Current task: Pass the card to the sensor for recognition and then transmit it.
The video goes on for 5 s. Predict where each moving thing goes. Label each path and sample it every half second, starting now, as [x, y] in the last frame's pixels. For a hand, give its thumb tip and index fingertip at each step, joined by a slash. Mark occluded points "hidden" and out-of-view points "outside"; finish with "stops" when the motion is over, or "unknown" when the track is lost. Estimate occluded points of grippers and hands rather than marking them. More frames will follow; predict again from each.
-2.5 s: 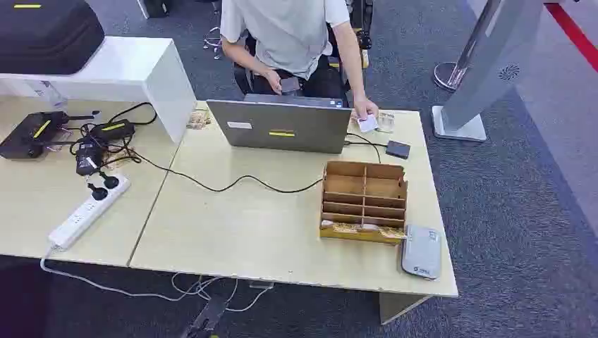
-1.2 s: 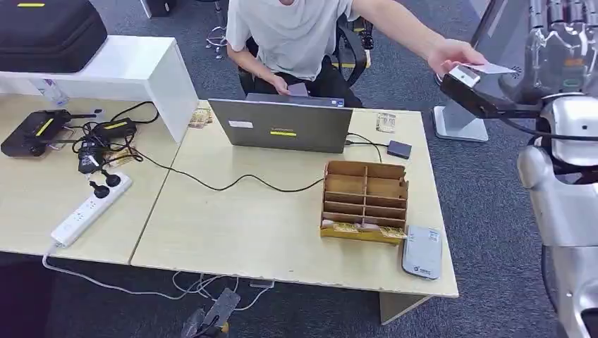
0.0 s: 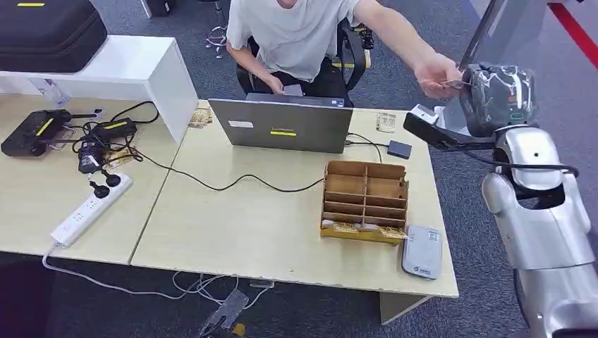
white ID card: [458, 83] [443, 94] [456, 131] [461, 179] [453, 212] [440, 229] [428, 245] [420, 248] [428, 212] [448, 49] [415, 78]
robot hand: [464, 88]/[467, 73] [449, 102]/[454, 85] [461, 138]/[466, 125] [467, 186]/[473, 174] [458, 219]/[462, 208] [444, 235]/[448, 223] [430, 250]/[432, 239] [421, 257]/[421, 247] [427, 218]/[430, 206] [452, 59]/[459, 37] [428, 74]/[436, 32]
human hand on the left: [282, 86]/[282, 94] [283, 85]/[281, 94] [281, 81]/[278, 91] [279, 80]/[274, 88] [275, 78]/[271, 87] [275, 78]/[271, 87] [278, 79]/[270, 88] [273, 80]/[269, 89] stops
human hand on the right: [448, 83]/[460, 84] [362, 116]/[368, 120] [356, 121]/[361, 127] [355, 121]/[359, 127] [354, 121]/[358, 127] [353, 121]/[358, 127] [353, 121]/[358, 127] [353, 121]/[358, 127] [352, 121]/[356, 128] [424, 78]/[421, 95] [400, 91]/[402, 102]

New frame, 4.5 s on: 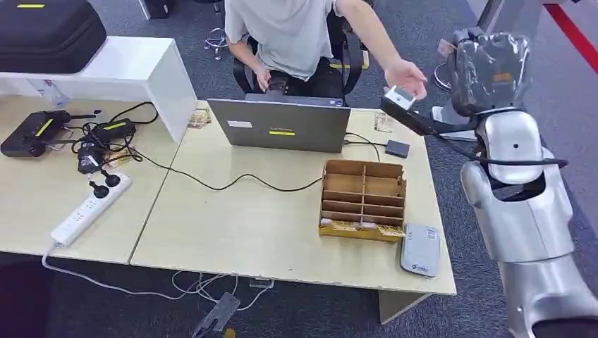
white ID card: [448, 49] [415, 78] [381, 107] [360, 123] [359, 121] stops
robot hand: [452, 59]/[459, 37] [428, 74]/[436, 32] [405, 88]/[413, 26] [388, 121]/[397, 49] [381, 182]/[391, 117] [375, 242]/[384, 184] [362, 261]/[361, 207] [363, 247]/[360, 200] [369, 247]/[369, 199] [375, 246]/[378, 198] [381, 246]/[388, 197]
human hand on the right: [424, 78]/[421, 95] [400, 91]/[402, 102] [375, 104]/[382, 108] [359, 112]/[369, 112] [356, 110]/[366, 111] stops

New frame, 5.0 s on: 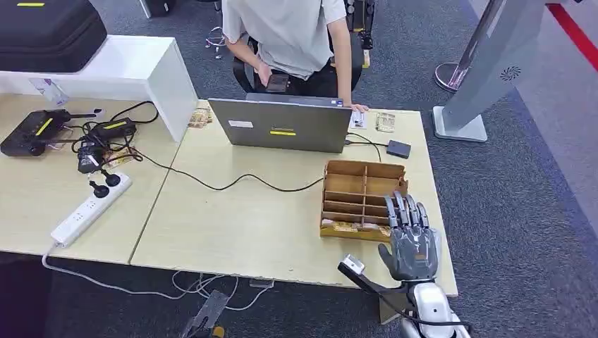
yellow patterned card: [392, 233] [392, 233] [392, 233] [392, 233] [392, 233] [392, 233] [392, 233] [392, 233] [386, 237] [383, 218] [395, 121]
robot hand: [381, 246]/[388, 197] [379, 250]/[384, 202] [377, 255]/[380, 206] [377, 256]/[382, 207] [386, 250]/[394, 202] [387, 248]/[397, 199] [384, 248]/[392, 200] [383, 242]/[389, 213] [385, 241]/[388, 226] [384, 220]/[388, 206] [391, 124]/[397, 106]

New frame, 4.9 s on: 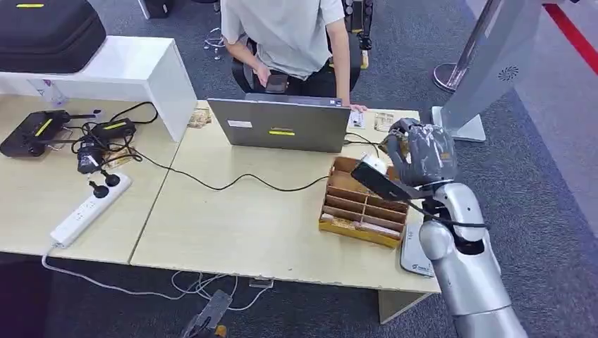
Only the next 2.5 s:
yellow patterned card: [392, 147] [406, 21] [373, 31] [339, 41] [354, 70] [365, 93]
robot hand: [390, 149]/[394, 132] [397, 22]/[406, 5] [367, 34]/[375, 14] [337, 45]/[345, 23] [371, 59]/[379, 25] [398, 71]/[406, 26]
human hand on the right: [351, 109]/[361, 111] [351, 109]/[361, 111] [341, 78]/[349, 81] [330, 46]/[336, 51] [348, 68]/[355, 73] [363, 85]/[369, 91]

